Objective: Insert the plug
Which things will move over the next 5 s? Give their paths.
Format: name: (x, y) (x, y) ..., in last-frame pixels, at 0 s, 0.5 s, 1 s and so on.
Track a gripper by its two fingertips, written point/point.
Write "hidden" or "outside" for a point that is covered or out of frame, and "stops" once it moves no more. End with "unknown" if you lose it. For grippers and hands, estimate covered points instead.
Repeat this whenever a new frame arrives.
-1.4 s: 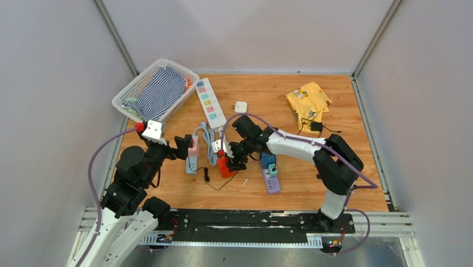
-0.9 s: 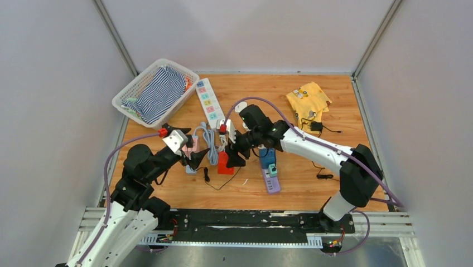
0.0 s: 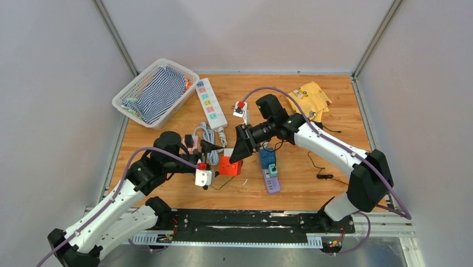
red cube plug: (230, 166) (230, 166) (231, 165) (232, 165) (232, 164) hidden (194, 123) (180, 119) (176, 118) (174, 119) hidden
small white charger block: (229, 153) (229, 153) (229, 153) (229, 153) hidden (229, 153) (229, 153) (229, 153) (229, 153) (231, 155) (242, 164)
robot's left gripper: (224, 149)/(222, 172) (225, 149)/(222, 174) (229, 150)/(225, 174) (228, 153)/(225, 173) (227, 156)/(225, 172) (215, 145)/(219, 160) (184, 124)/(197, 135) (168, 121)/(183, 129) (165, 122)/(180, 129) (163, 122)/(179, 128) (177, 118)/(191, 125)
robot's right gripper: (230, 161)/(234, 158) (230, 162)/(236, 160) (229, 161)/(235, 159) (228, 160)/(234, 158) (228, 159)/(234, 158) (231, 143)/(241, 141) (232, 122)/(246, 120) (217, 115)/(233, 109) (210, 119)/(227, 113) (211, 123)/(225, 116) (224, 134)/(237, 126)

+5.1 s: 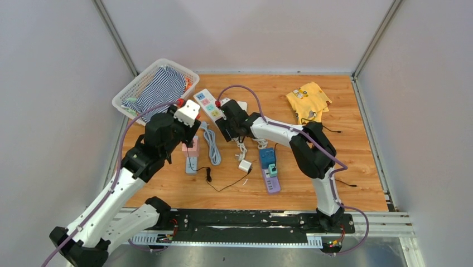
red cube plug: hidden hidden (207, 102) (207, 101) (208, 100) (207, 99) (206, 99) (205, 98) (207, 100) (204, 94) (202, 91)
robot's left gripper: (180, 116)/(194, 124) (191, 102)/(203, 110) (197, 99)/(207, 106) (196, 92)/(205, 98) (200, 96)/(208, 102) (199, 95)/(207, 102) (197, 94)/(205, 101) (197, 96)/(205, 101) (200, 99)/(209, 104) (194, 88)/(203, 94) (195, 89)/(204, 95)
robot's right gripper: (226, 136)/(238, 128) (227, 133)/(243, 123) (242, 148)/(259, 136) (246, 150)/(262, 138) (249, 148)/(266, 135) stops

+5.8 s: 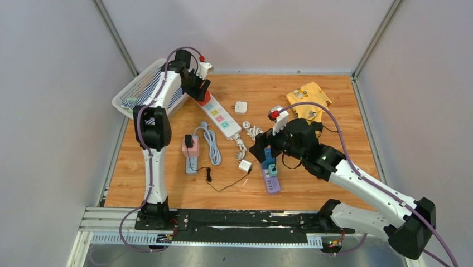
red cube plug: (203, 97) (203, 97) (203, 97) (204, 97) (204, 97) (205, 97) (206, 96) (210, 100) (219, 107) (223, 110) (219, 107)
robot's left gripper: (196, 94)/(204, 100) (196, 94)/(204, 100) (196, 94)/(204, 100) (197, 95)/(205, 101) (197, 95)/(205, 101) (199, 92)/(206, 99) (198, 94)/(206, 100) (197, 97)/(206, 103) (198, 92)/(208, 98) (214, 109)/(222, 116) (210, 107)/(219, 114)
robot's right gripper: (250, 148)/(267, 137) (250, 149)/(267, 137) (250, 149)/(267, 137) (249, 148)/(266, 136) (250, 148)/(267, 136) (250, 148)/(267, 136) (249, 148)/(266, 136) (248, 136)/(267, 127) (245, 94)/(250, 92) (232, 99)/(235, 98) (225, 114)/(227, 113)

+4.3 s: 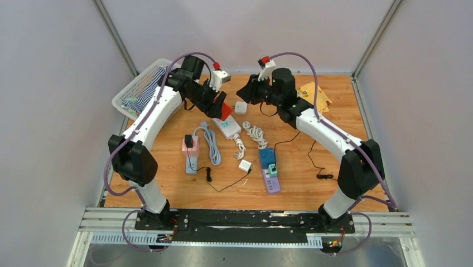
red cube plug: (224, 111) (221, 109) (217, 99) (207, 83) (206, 89) (207, 94) stops
robot's left gripper: (213, 108)/(221, 116) (211, 111)/(220, 117) (210, 96)/(220, 105) (197, 79)/(206, 88) (198, 86)/(206, 94) (201, 91)/(208, 98) stops
robot's right gripper: (237, 92)/(240, 92) (226, 109)/(229, 108) (221, 121)/(225, 120) (235, 131)/(250, 124) (243, 135)/(259, 126) (245, 136)/(261, 127) (247, 136)/(263, 125) stops

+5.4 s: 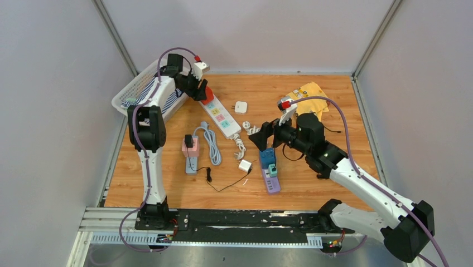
robot's right gripper: (250, 136)/(266, 125) (250, 134)/(267, 125) (230, 115)/(244, 107) (223, 125)/(236, 115) (221, 127)/(233, 116) (225, 131)/(236, 120) stops

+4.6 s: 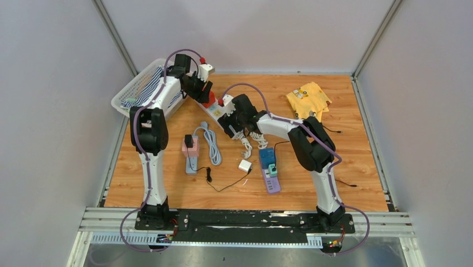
robot's left gripper: (201, 95)/(209, 101) (200, 93)/(208, 99) (200, 93)/(208, 99) (199, 94)/(207, 100) (199, 95)/(207, 101) (199, 97)/(207, 103) (199, 97)/(207, 103) (198, 93)/(211, 102) (189, 77)/(206, 86) (181, 115)/(201, 118) (177, 132)/(197, 136)
robot's right gripper: (226, 132)/(236, 121) (226, 132)/(236, 121) (226, 132)/(236, 121) (226, 132)/(236, 121) (226, 132)/(236, 121) (225, 132)/(236, 121) (225, 132)/(236, 121) (225, 129)/(239, 117) (235, 129)/(246, 119) (236, 161)/(242, 148) (243, 170)/(248, 157)

